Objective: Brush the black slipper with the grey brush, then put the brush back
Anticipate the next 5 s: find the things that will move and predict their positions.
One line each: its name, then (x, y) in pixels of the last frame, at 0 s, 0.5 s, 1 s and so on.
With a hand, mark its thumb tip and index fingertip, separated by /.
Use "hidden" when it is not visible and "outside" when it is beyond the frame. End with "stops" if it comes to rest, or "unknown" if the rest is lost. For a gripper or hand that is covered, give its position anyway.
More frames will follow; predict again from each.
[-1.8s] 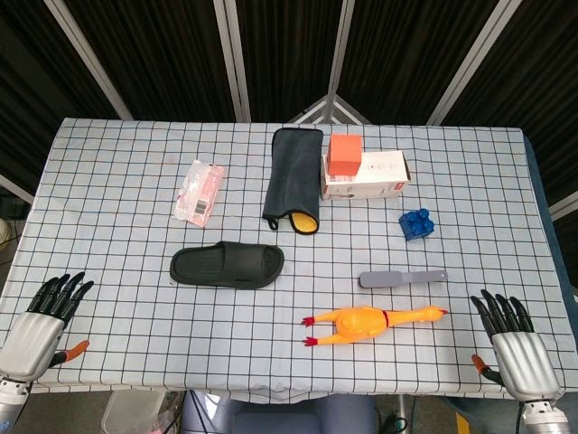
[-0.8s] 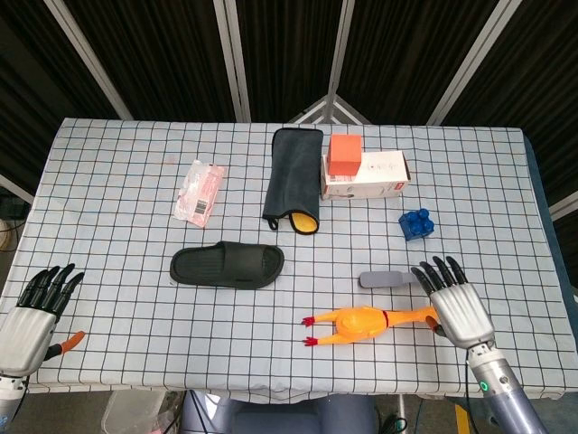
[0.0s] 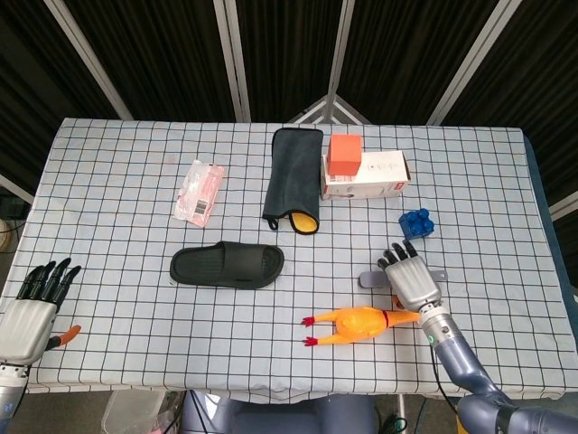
grey brush: (400, 278) (400, 278) (400, 278) (401, 279) (395, 279) (388, 278) (368, 269) (341, 262) (314, 261) (293, 264) (280, 265)
left robot hand: (79, 326)/(80, 267) (78, 325)/(78, 264) (76, 324)/(76, 263) (76, 324)/(75, 263) (76, 324)/(76, 263) (81, 325)/(83, 265) (120, 318)/(133, 267) (163, 316)/(182, 272) (190, 318)/(210, 278) (193, 315)/(211, 277) (194, 313)/(212, 275)
right robot hand: (396, 297)/(378, 261) (387, 297)/(372, 263) (388, 293)/(375, 262) (388, 291)/(376, 263) (383, 289)/(371, 265) (376, 289)/(364, 265) (356, 281)/(343, 257) (328, 275)/(314, 252) (299, 272)/(287, 250) (280, 274)/(266, 253) (267, 275)/(252, 255)

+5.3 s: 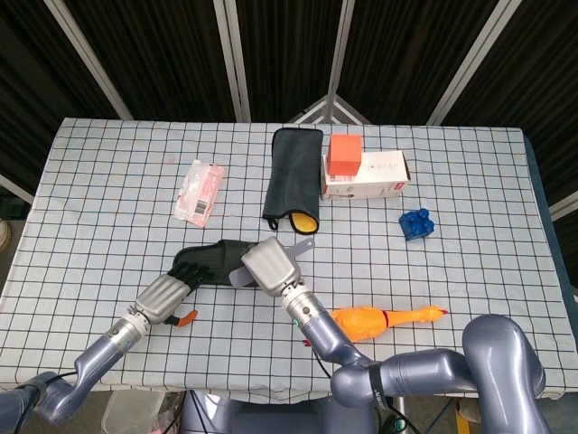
grey brush: (269, 263) (250, 273) (247, 263) (256, 255) (260, 256) (255, 263) (261, 259) (270, 252) (275, 248) (323, 245) (391, 242)
left robot hand: (196, 311)/(213, 274) (200, 313)/(216, 276) (201, 312)/(215, 275) (200, 312)/(215, 275) (201, 311)/(217, 274) (203, 311)/(218, 274) (204, 313)/(218, 273) (205, 314)/(218, 274) (204, 313)/(219, 274) (190, 314)/(200, 266) (165, 315)/(167, 254)
right robot hand: (257, 273)/(243, 254) (238, 283)/(224, 263) (236, 274)/(223, 254) (244, 266)/(230, 246) (248, 266)/(233, 246) (242, 273)/(227, 256) (247, 269)/(233, 252) (254, 264)/(242, 248) (257, 261)/(247, 244) (302, 258)/(291, 243) (367, 255)/(353, 247)

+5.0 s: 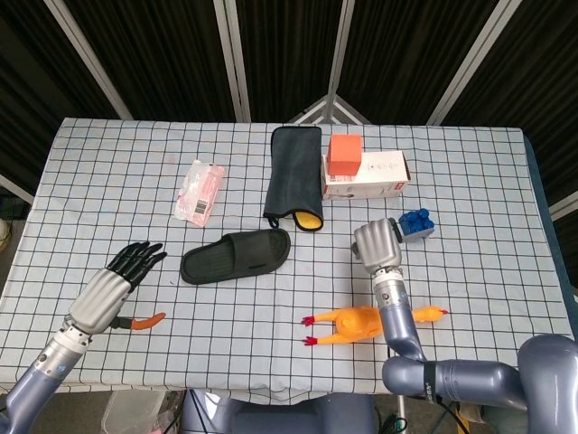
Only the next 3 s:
grey brush: (391, 242) (423, 274) (414, 268) (403, 258) (398, 257) stops
left robot hand: (165, 315)/(167, 254) (160, 321)/(162, 262) (163, 323)/(163, 264) (163, 325)/(165, 266) (156, 329)/(157, 268) (139, 334)/(134, 267) (74, 330)/(42, 268)
right robot hand: (367, 255)/(353, 247) (394, 282)/(382, 275) (389, 279)/(380, 266) (383, 276)/(377, 252) (381, 275)/(374, 243) (382, 278)/(370, 232) (470, 344)/(474, 289)

